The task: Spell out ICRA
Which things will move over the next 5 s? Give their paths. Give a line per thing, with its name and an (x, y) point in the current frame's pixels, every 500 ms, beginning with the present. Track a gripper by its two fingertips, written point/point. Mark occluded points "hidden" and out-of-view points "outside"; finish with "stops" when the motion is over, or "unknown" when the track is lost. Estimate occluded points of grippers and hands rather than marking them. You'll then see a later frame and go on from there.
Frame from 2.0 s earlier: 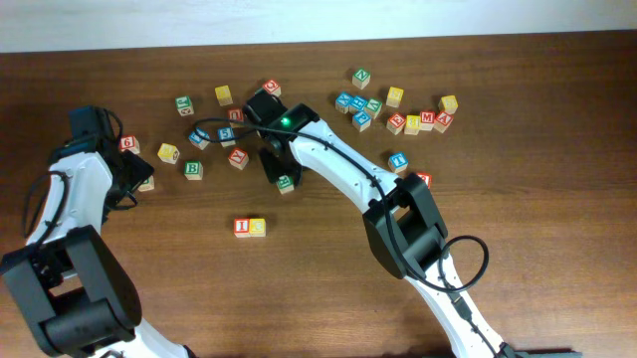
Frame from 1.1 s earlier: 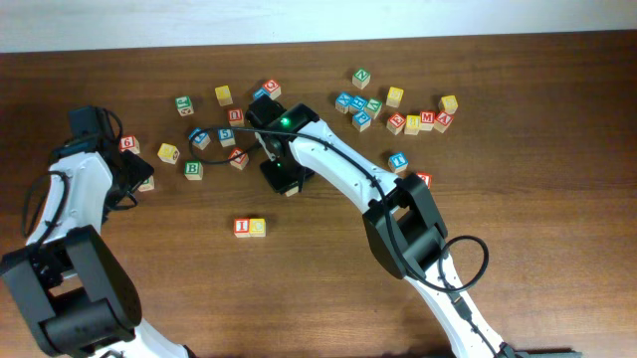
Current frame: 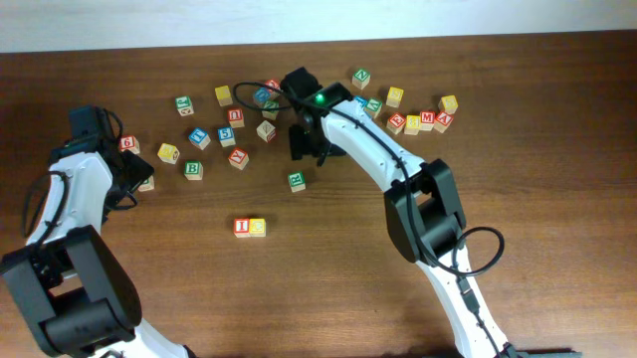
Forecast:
green R block: (297, 182) (297, 182) (297, 182) (297, 182) (297, 182) (298, 184) (299, 191) (299, 193) (298, 194) (290, 196) (286, 198)
robot's right gripper: (300, 153)/(327, 150) (305, 155)/(312, 154) (303, 164)/(309, 163) (296, 165)/(303, 164) (296, 165)/(303, 164) (301, 172)/(306, 171) (310, 187)/(317, 186) (310, 191)/(317, 189) (309, 198)/(317, 197) (305, 203)/(319, 200) (291, 171)/(323, 166)

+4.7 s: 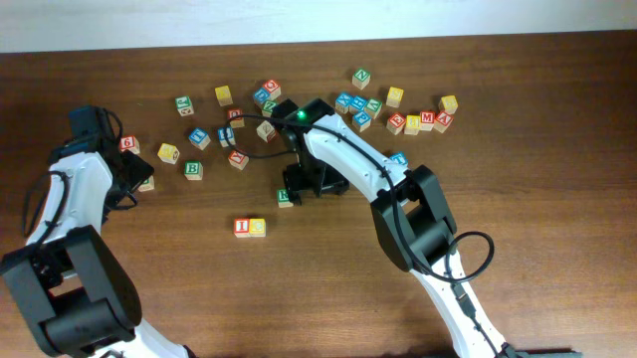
green R block: (286, 198) (286, 198) (287, 199) (293, 204) (300, 209) (294, 218) (294, 218) (294, 218) (294, 218) (294, 219) (290, 222)
robot's right gripper: (300, 201)/(333, 193) (281, 168)/(312, 164) (273, 194)/(297, 190) (287, 202)/(297, 200) (291, 212)/(299, 210) (275, 222)/(298, 216) (288, 193)/(311, 190) (296, 192)/(319, 189) (298, 204)/(321, 200) (308, 207)/(330, 201) (304, 219)/(326, 212)

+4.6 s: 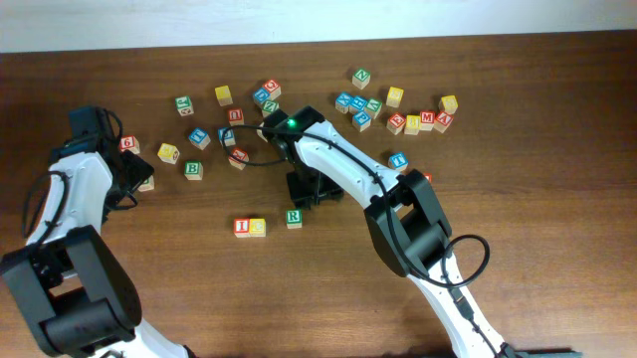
robot's right gripper: (310, 208)/(332, 202) (302, 220)/(325, 213) (298, 221)/(322, 215) (326, 195)/(337, 192) (322, 169)/(334, 165) (311, 175)/(331, 170) (321, 193)/(324, 192) (313, 213)/(322, 211) stops

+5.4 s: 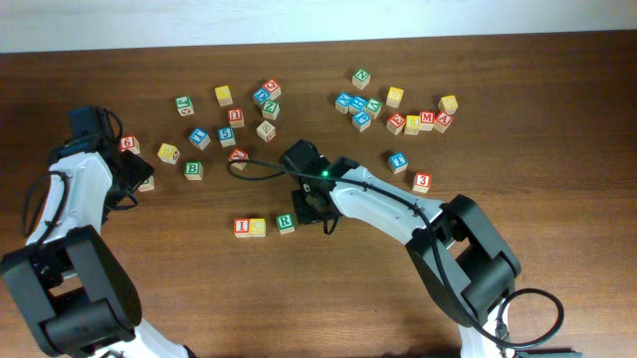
robot's right gripper: (310, 212)/(317, 210) (304, 216)/(309, 215) (296, 224)/(300, 223) (290, 225)/(294, 225) (293, 228)/(297, 227) (296, 228)/(300, 228) (289, 231)/(292, 231) (290, 226)/(294, 226) (287, 222)/(291, 221) stops

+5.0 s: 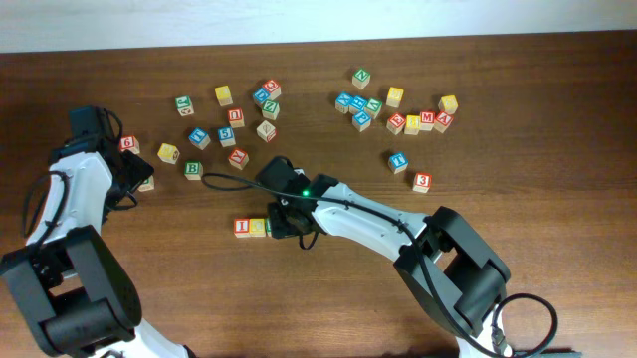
robot's right gripper: (284, 225)/(287, 225) (281, 225)/(285, 225) (284, 226)/(288, 226) (310, 217)/(310, 217) (322, 172)/(326, 172) (302, 156)/(350, 148) stops

